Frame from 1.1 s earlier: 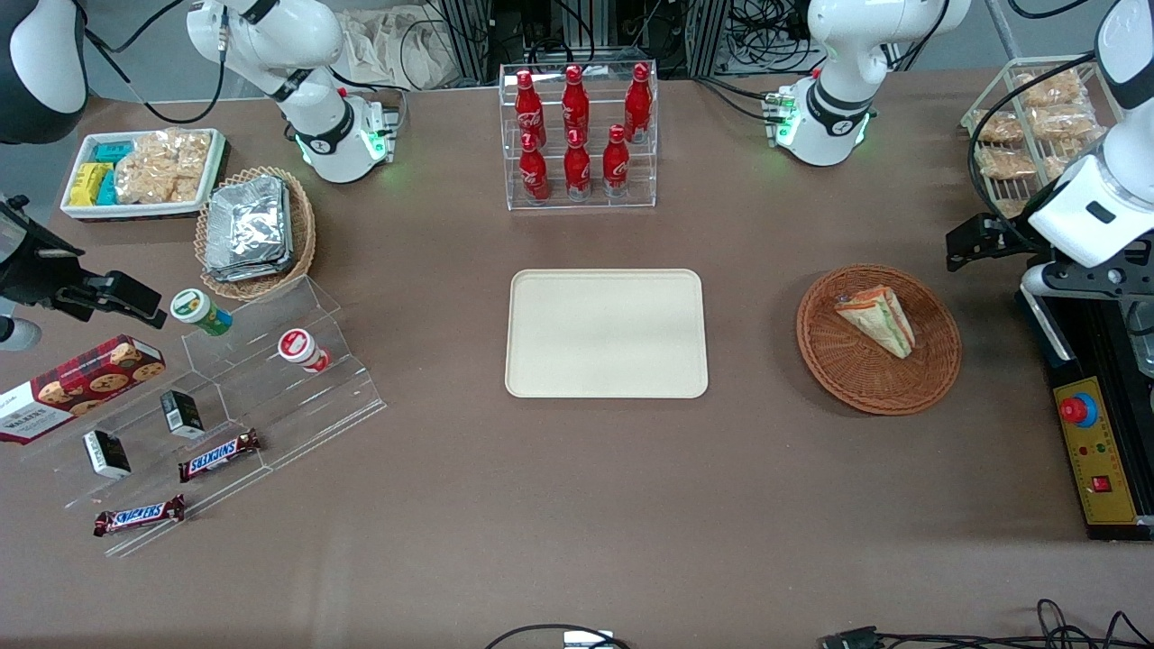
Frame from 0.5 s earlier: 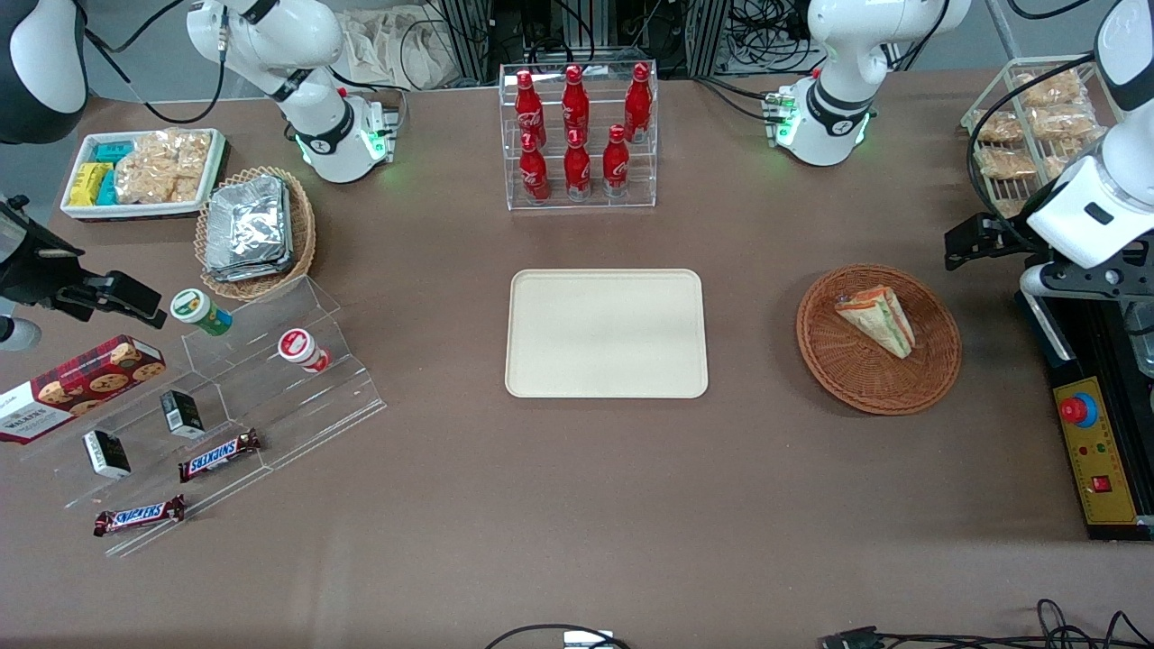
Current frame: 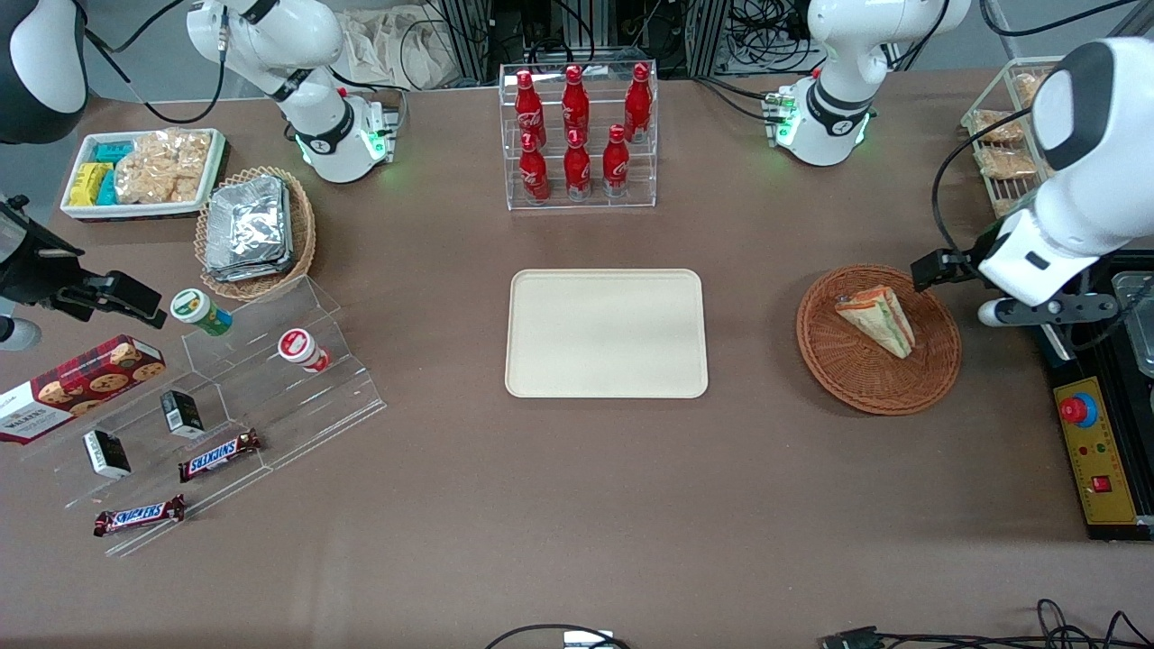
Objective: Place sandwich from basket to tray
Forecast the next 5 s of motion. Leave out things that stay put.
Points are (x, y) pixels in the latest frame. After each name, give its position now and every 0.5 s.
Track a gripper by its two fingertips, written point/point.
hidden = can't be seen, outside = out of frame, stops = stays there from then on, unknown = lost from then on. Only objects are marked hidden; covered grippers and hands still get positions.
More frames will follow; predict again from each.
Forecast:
wrapped triangular sandwich: (878, 319) (878, 319) (878, 319) (878, 319) (878, 319) (878, 319) (882, 321) (874, 325) (849, 328) (784, 328) (723, 328)
gripper: (918, 286)/(982, 282) (895, 296)/(948, 281) (886, 307)/(930, 285) (872, 310)/(911, 285) (870, 319)/(906, 294) (865, 324)/(897, 300) (871, 322)/(884, 312) (890, 313)/(899, 309) (843, 316)/(854, 314) (774, 308)/(785, 308) (719, 307)/(729, 309)

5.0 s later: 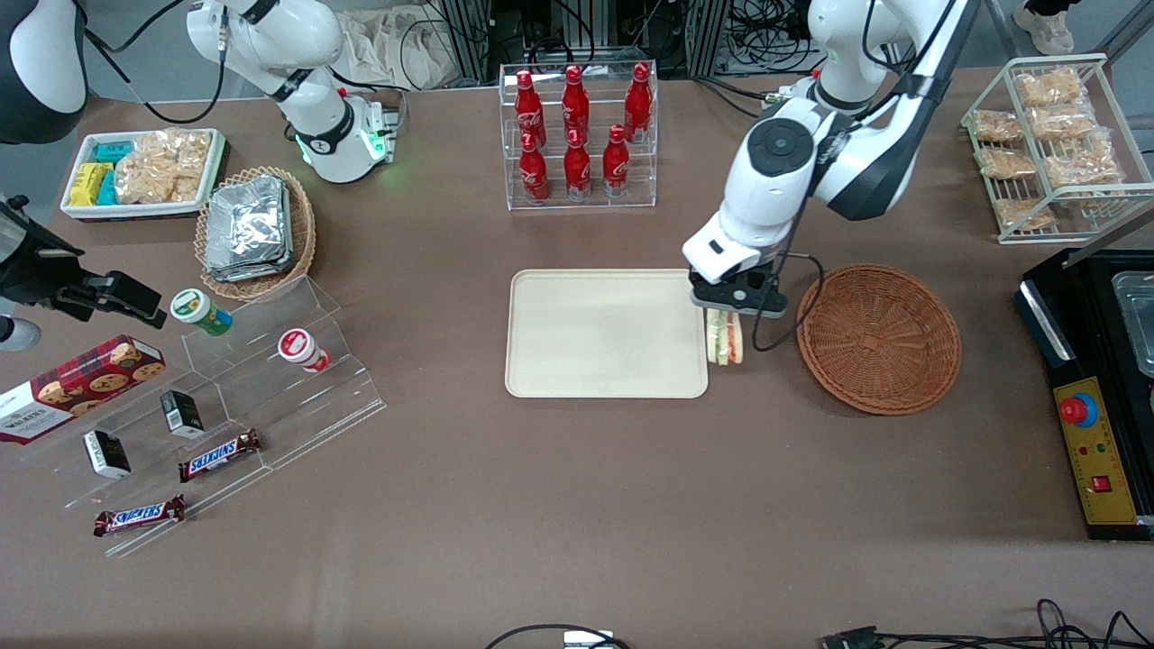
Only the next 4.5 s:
wrapped triangular sandwich: (723, 328) (684, 325) (662, 323) stops
gripper: (719, 307)/(729, 309) (686, 310)/(694, 312) (658, 310)/(666, 312) (659, 312)/(667, 314) (656, 315)/(677, 319) (653, 332)/(703, 333) (706, 369)/(762, 360) (762, 381)/(819, 366) (840, 345)/(902, 335) (933, 276)/(1004, 272)

